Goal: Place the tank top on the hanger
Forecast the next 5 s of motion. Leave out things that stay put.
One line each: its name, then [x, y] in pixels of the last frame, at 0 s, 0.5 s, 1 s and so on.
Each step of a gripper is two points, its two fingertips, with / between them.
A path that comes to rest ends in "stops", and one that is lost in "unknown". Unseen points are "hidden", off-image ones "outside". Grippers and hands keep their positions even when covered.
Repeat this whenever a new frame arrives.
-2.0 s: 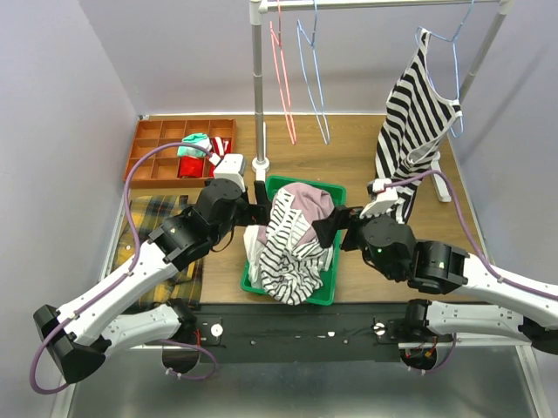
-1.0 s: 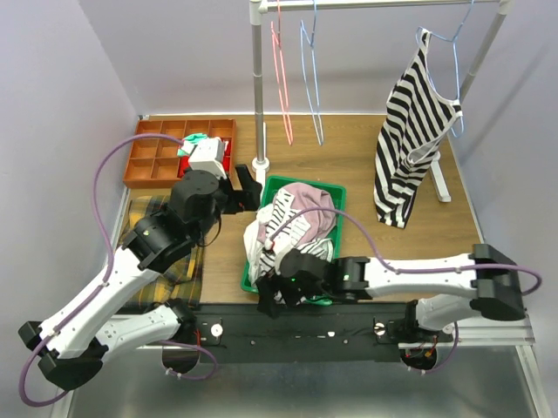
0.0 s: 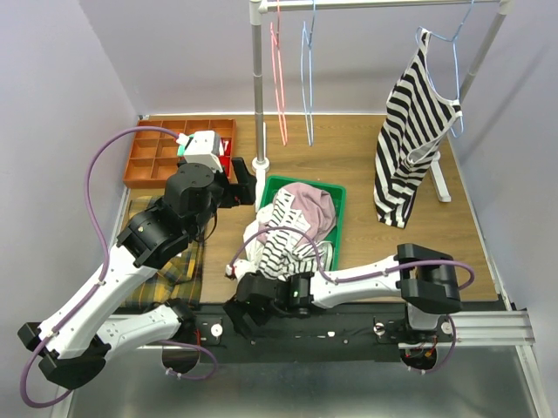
white tank top with thin black stripes: [290, 245] [330, 199] [344, 178] [341, 172] [342, 172] [345, 166] [356, 129] [373, 137] [348, 196] [322, 236] [323, 236]
green plastic bin: [293, 238] [328, 190] [344, 168] [343, 162] stops
dusty pink garment: [304, 213] [330, 169] [338, 150] [336, 144] [336, 144] [335, 146] [331, 159] [331, 155] [334, 150] stops
plain white garment: [255, 239] [292, 193] [309, 172] stops
robot's left gripper: [221, 177]/[254, 177] [219, 178]/[253, 177] [218, 181]/[251, 181] [217, 182]/[250, 182] [217, 182]/[250, 183] [216, 182]/[250, 183] [220, 178]/[253, 179] [223, 172]/[257, 173] [222, 171]/[256, 172] [232, 184]/[264, 185] [259, 195]/[288, 197]
robot's right gripper: [236, 329]/[256, 307] [276, 260]/[302, 253] [311, 223]/[337, 224] [312, 199]/[339, 200] [327, 181]/[346, 184] [336, 167]/[336, 167] [362, 93]/[362, 93] [388, 53]/[388, 53] [357, 104]/[357, 104] [349, 261]/[363, 268] [341, 218]/[360, 226]

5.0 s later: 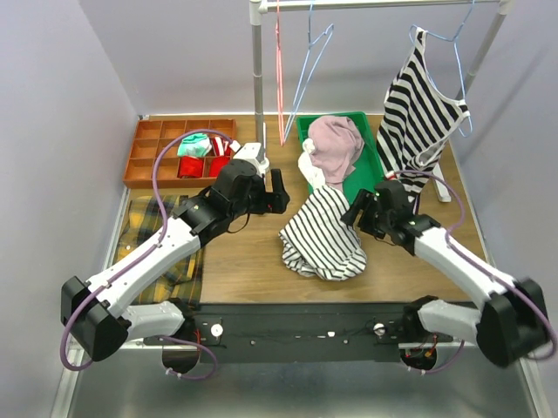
white tank top with thin black stripes: [323, 236] [323, 236] [300, 252] [287, 263] [287, 264] [287, 264] [288, 249] [292, 177] [288, 212] [288, 232] [288, 233]
robot's left gripper: [259, 195]/[287, 197] [257, 195]/[286, 197] [245, 199]/[273, 199] [243, 229]/[263, 227] [246, 248]/[260, 244] [258, 249]/[263, 247] [258, 210]/[258, 210] [229, 115]/[229, 115] [241, 195]/[241, 195] [239, 203]/[252, 202] [262, 73]/[280, 75]
robot's right gripper: [342, 218]/[361, 226] [342, 211]/[344, 211] [277, 266]/[278, 265] [290, 256]/[312, 251] [284, 231]/[302, 227] [283, 235]/[289, 233] [303, 204]/[303, 204] [346, 108]/[346, 108] [337, 203]/[337, 203] [327, 239]/[345, 243] [322, 222]/[343, 224]

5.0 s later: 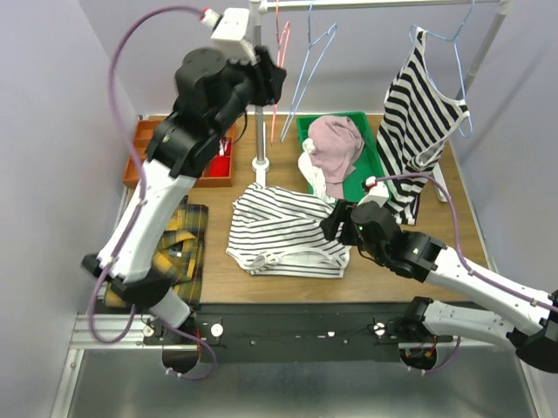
light blue wire hanger: [307, 72] [307, 72] [308, 72] [309, 68] [310, 62] [307, 57] [303, 86] [282, 181] [270, 229] [278, 255] [284, 259]
robot's left gripper: [266, 68]/[284, 70] [291, 71]/[306, 77] [296, 80]/[303, 83] [300, 81]/[300, 81] [299, 74]/[299, 74] [293, 75]/[293, 75] [293, 99]/[293, 99] [270, 198]/[270, 198] [247, 235]/[247, 235] [257, 259]/[257, 259] [264, 266]/[264, 266]
robot's right gripper: [322, 223]/[342, 225] [314, 225]/[335, 226] [313, 226]/[333, 228] [313, 226]/[334, 227] [315, 226]/[336, 227] [323, 223]/[344, 224] [326, 222]/[348, 224] [318, 235]/[336, 235] [327, 259]/[344, 260] [341, 268]/[345, 268] [344, 264]/[344, 264]

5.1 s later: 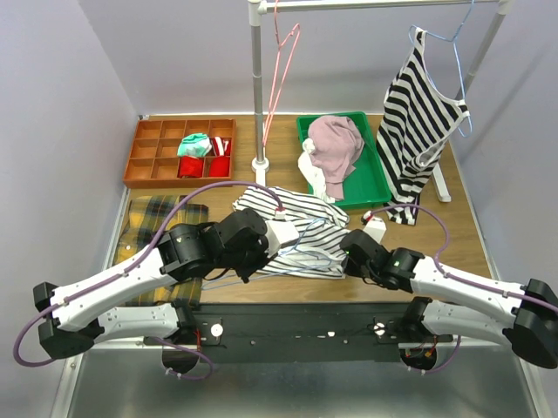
light blue wire hanger: [284, 259] [289, 253] [298, 244] [309, 235] [322, 237] [328, 238] [331, 242] [331, 240] [328, 234] stops
robot's left gripper: [264, 266]/[264, 266] [274, 260]/[274, 260] [289, 251]/[289, 251] [304, 244]/[304, 244] [322, 248]/[322, 248] [325, 246]/[325, 246] [321, 237]/[333, 249] [279, 224]/[294, 227] [260, 242]/[275, 239] [265, 243]/[275, 238] [274, 243]/[281, 239]
robot's right gripper: [344, 263]/[344, 263] [339, 240]/[339, 240] [345, 229]/[345, 229] [350, 225]/[354, 225] [345, 215]/[363, 215] [333, 215]/[343, 214] [343, 215]/[343, 215] [346, 212]/[346, 212] [351, 209]/[351, 209] stops

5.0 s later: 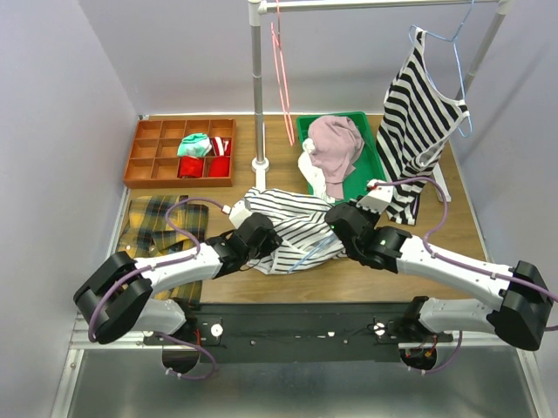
white tank top with thin black stripes: [295, 231] [293, 231] [292, 230] [291, 231] [291, 231] [291, 230] [293, 227] [300, 223] stops
light blue wire hanger: [328, 234] [324, 232] [319, 230] [319, 232] [319, 234] [320, 232] [322, 227] [314, 218] [308, 213] stops
robot's left gripper: [274, 243]/[281, 239] [277, 247]/[277, 247] [273, 251]/[273, 251] [273, 266]/[273, 266] [272, 272]/[272, 272] [274, 276]/[274, 276] [280, 257]/[280, 257] [291, 239]/[291, 239] [290, 227]/[293, 227] [275, 212]/[289, 218] [277, 215]/[290, 225]
robot's right gripper: [354, 210]/[354, 210] [353, 208]/[353, 208] [353, 206]/[353, 206] [358, 207]/[358, 207] [359, 207]/[359, 207] [359, 206]/[359, 206] [358, 206]/[358, 206] [349, 193]/[349, 193] [339, 186]/[339, 186] [341, 188]/[341, 188] [342, 192]/[342, 192]

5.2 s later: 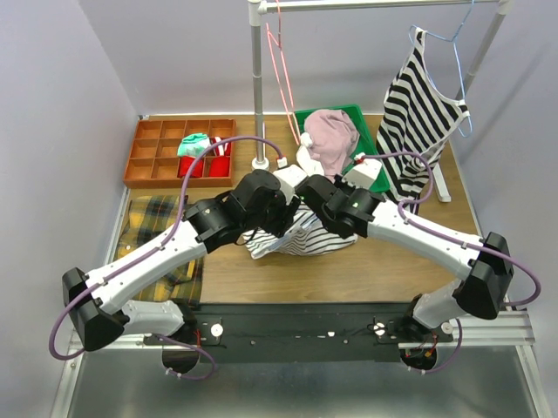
white tank top with thin black stripes: [298, 223] [298, 223] [298, 223] [298, 222] [298, 221] [299, 219] [302, 215] [309, 204] [313, 185] [308, 171] [303, 171]
light blue wire hanger: [310, 216] [311, 218] [310, 216] [310, 215] [310, 213] [312, 209] [311, 199] [312, 178] [314, 144] [312, 107] [313, 93]
robot's left gripper: [281, 212]/[293, 223] [276, 222]/[289, 234] [280, 230]/[290, 242] [287, 230]/[293, 239] [289, 233]/[289, 233] [288, 228]/[288, 228] [284, 223]/[284, 223] [279, 216]/[279, 216] [280, 182]/[280, 182] [281, 145]/[281, 145] [294, 132]/[294, 132]
robot's right gripper: [342, 192]/[342, 192] [341, 193]/[341, 193] [340, 192]/[340, 192] [340, 191]/[340, 191] [339, 191]/[339, 191] [329, 179]/[346, 188] [312, 179]/[341, 188] [330, 173]/[356, 182] [354, 164]/[379, 176] [357, 158]/[384, 171] [361, 156]/[389, 169]

